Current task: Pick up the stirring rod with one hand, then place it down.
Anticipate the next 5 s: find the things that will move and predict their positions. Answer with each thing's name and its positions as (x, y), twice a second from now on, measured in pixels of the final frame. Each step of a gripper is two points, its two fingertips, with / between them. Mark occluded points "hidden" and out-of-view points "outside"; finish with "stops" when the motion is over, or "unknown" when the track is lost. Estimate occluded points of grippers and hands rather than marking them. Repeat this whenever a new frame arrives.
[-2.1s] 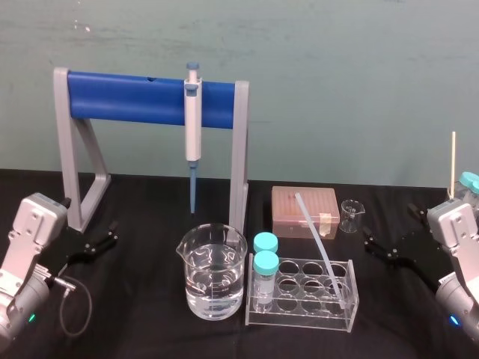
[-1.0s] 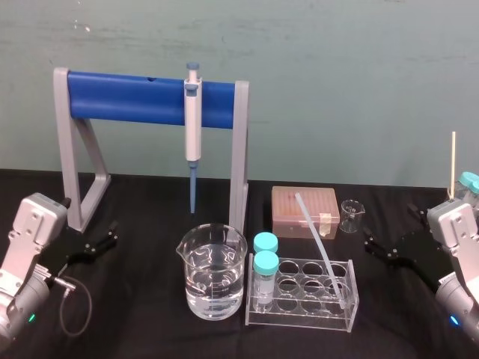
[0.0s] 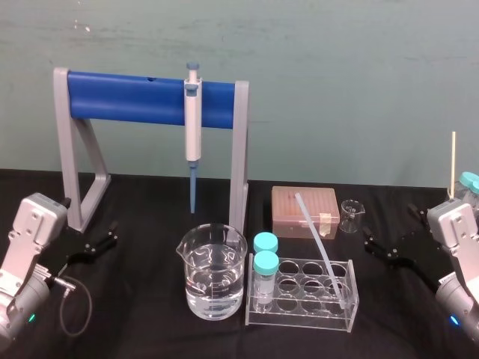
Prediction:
robot's right gripper: (365, 227)/(407, 206) (365, 227)/(407, 206) (366, 224)/(407, 204) (354, 199)/(399, 176) (311, 212)/(350, 182) (296, 209)/(332, 181) (291, 207)/(323, 181) (285, 207)/(315, 183) (282, 214)/(311, 191) stops

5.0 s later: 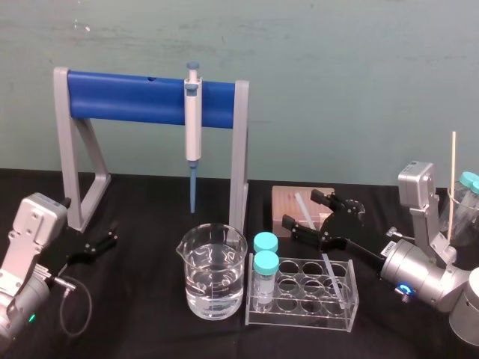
translucent white stirring rod: (320, 251) (321, 251) (323, 250) (323, 243) (321, 232) (330, 213) (341, 191) (353, 197) (364, 202) (373, 206) (373, 206)
robot's right gripper: (283, 216)/(310, 194) (289, 210)/(304, 198) (298, 207)/(301, 204) (298, 207)/(301, 204) (299, 192)/(302, 189) (296, 171)/(299, 169) (324, 149)/(328, 146) (346, 154)/(350, 152) (362, 160)/(366, 157) stops

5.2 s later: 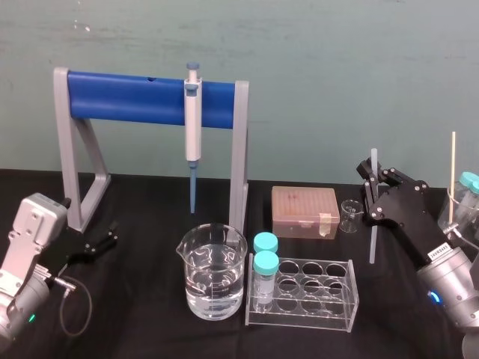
translucent white stirring rod: (373, 206) (373, 206) (373, 206) (373, 206) (372, 206) (361, 207) (339, 214) (330, 223) (328, 232) (328, 237) (328, 238)
robot's right gripper: (362, 161)/(366, 159) (362, 161)/(366, 159) (362, 161)/(366, 159) (362, 161)/(366, 159) (362, 161)/(366, 159) (349, 162)/(353, 160) (322, 171)/(325, 168) (313, 181)/(317, 178) (309, 191)/(313, 188) (310, 197)/(313, 194) (310, 197)/(313, 194)

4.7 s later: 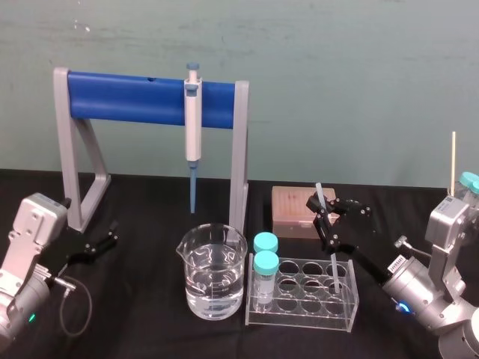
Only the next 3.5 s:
translucent white stirring rod: (328, 238) (328, 238) (320, 243) (320, 251) stops
robot's right gripper: (310, 197)/(313, 194) (310, 196)/(313, 194) (300, 200)/(318, 186) (293, 206)/(325, 181) (307, 188)/(345, 165) (349, 177)/(391, 168) (348, 201)/(389, 192) (348, 201)/(389, 193)

